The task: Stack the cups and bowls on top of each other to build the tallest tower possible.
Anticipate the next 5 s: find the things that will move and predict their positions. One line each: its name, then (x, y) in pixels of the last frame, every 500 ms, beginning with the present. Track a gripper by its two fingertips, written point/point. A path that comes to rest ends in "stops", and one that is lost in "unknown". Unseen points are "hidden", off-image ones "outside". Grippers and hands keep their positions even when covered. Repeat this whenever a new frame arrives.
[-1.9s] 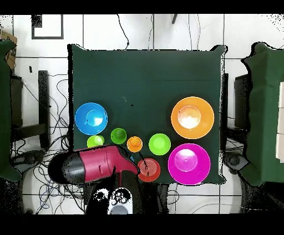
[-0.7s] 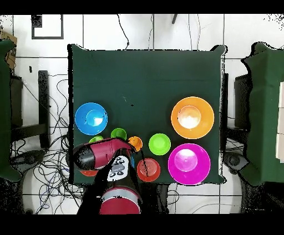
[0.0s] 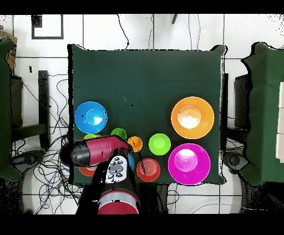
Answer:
gripper: (97, 147)/(105, 144) (90, 138)/(98, 135) (88, 131)/(97, 128) (89, 118)/(98, 115) (92, 110)/(101, 108) (102, 110)/(111, 108) (109, 112)/(117, 110) (106, 114)/(114, 112) (103, 111)/(111, 109) (104, 115)/(112, 113) (102, 116)/(110, 114)

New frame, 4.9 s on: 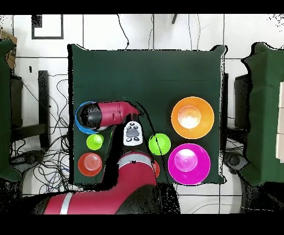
gripper: (102, 116)/(111, 114) (100, 115)/(108, 113) (102, 115)/(109, 113) (109, 115)/(109, 115) (109, 115)/(109, 115) (107, 117)/(113, 115) (107, 118)/(115, 116) (107, 119)/(115, 117) (103, 119)/(111, 117) (100, 119)/(108, 117) (97, 121)/(105, 119)

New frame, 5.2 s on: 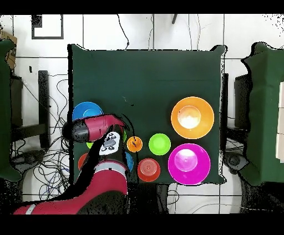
large blue bowl: (88, 118) (91, 125) (89, 123) (88, 121) (88, 121) (93, 117) (108, 110) (127, 103) stops
lime green cup: (95, 142) hidden hidden hidden hidden hidden (111, 149) stops
gripper: (98, 122)/(106, 120) (102, 122)/(109, 120) (102, 121)/(108, 120) (102, 118)/(104, 117) (103, 117)/(105, 117) (107, 115)/(109, 114) (125, 107)/(125, 107) (143, 101)/(143, 101) (142, 100)/(142, 100) stops

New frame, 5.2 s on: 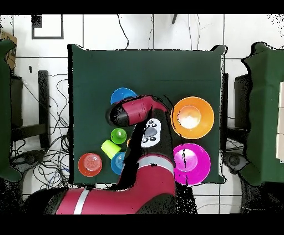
gripper: (140, 99)/(141, 99) (140, 105)/(147, 102) (142, 107)/(149, 104) (142, 110)/(150, 107) (146, 114)/(155, 112) (144, 110)/(153, 108) (144, 110)/(152, 107) (152, 114)/(160, 111) (157, 117)/(165, 115) (152, 119)/(160, 115) (151, 117)/(159, 113)

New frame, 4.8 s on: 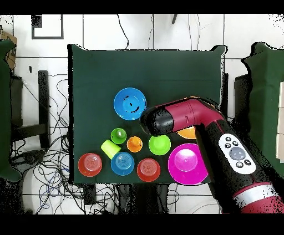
gripper: (150, 117)/(158, 113) (152, 118)/(160, 114) (151, 117)/(158, 113) (153, 118)/(161, 113) (163, 123)/(170, 118) (164, 123)/(171, 118) (163, 121)/(170, 116) (162, 122)/(168, 116) (162, 121)/(168, 116) (161, 126)/(168, 121) (161, 134)/(167, 129)

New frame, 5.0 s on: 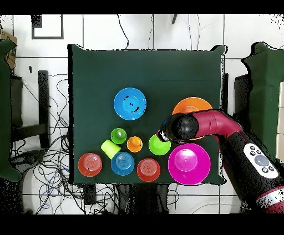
gripper: (161, 134)/(168, 129) (159, 139)/(165, 134) (144, 138)/(149, 131) (141, 136)/(144, 128) (144, 142)/(151, 137) (147, 144)/(155, 141) (149, 145)/(157, 142) (156, 142)/(164, 139) (165, 135)/(173, 133) (170, 131)/(179, 129) (169, 126)/(177, 124)

